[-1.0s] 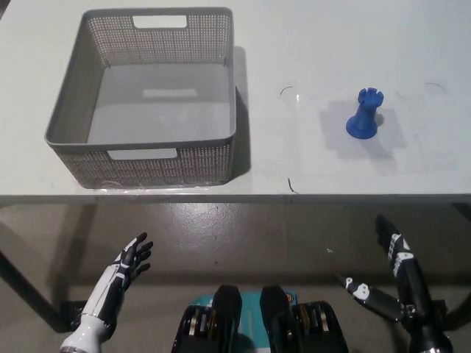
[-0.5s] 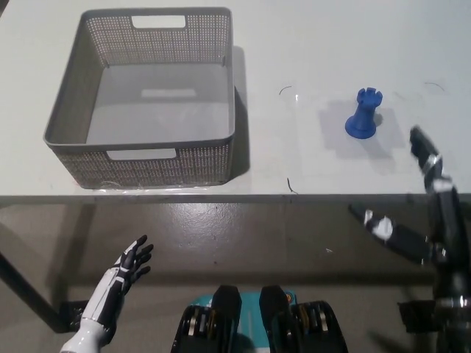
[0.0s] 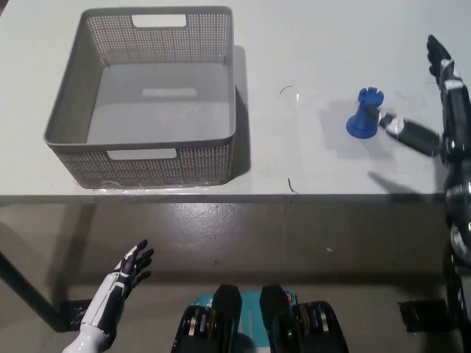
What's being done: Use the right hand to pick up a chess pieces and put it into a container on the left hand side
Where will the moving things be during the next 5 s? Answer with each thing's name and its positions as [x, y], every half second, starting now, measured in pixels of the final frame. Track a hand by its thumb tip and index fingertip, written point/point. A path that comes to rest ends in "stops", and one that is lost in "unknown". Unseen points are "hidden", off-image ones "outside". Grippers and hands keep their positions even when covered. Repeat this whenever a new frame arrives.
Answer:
blue rook chess piece: [365, 115] [365, 115] [365, 115] [364, 114] [363, 113] [367, 99] [342, 74] [248, 34] [193, 42] [190, 75] [192, 116]
left robot hand: [136, 251]/[146, 240] [139, 254]/[152, 243] [139, 254]/[151, 243] [138, 254]/[151, 243] [137, 253]/[149, 241] [137, 249]/[149, 237] [136, 248]/[149, 236] [136, 248]/[149, 236] [138, 246]/[150, 234] [140, 243]/[153, 230] [143, 246]/[157, 232]
right robot hand: [366, 108]/[431, 36] [358, 71]/[408, 30] [340, 95]/[383, 68] [332, 110]/[372, 82] [347, 95]/[373, 77] [358, 73]/[361, 62] [332, 51]/[339, 35] [234, 15]/[242, 10] [174, 10]/[179, 0] [168, 41]/[166, 23] [165, 74]/[184, 33]

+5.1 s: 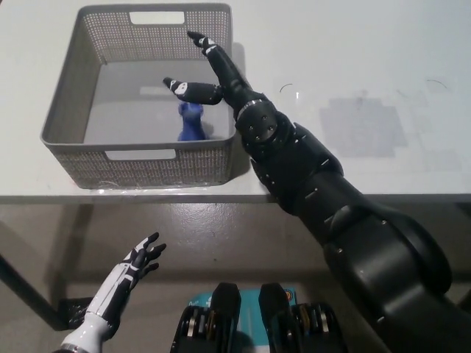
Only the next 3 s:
left robot hand: [144, 246]/[158, 233] [145, 246]/[158, 232] [145, 252]/[159, 239] [145, 260]/[159, 248] [141, 280]/[153, 268] [138, 280]/[149, 268] [130, 274]/[142, 262]
right robot hand: [164, 80]/[188, 33] [160, 75]/[191, 24] [186, 18]/[237, 0] [274, 87]/[319, 30] [346, 230]/[396, 168] [356, 295]/[395, 247] [352, 300]/[386, 256]

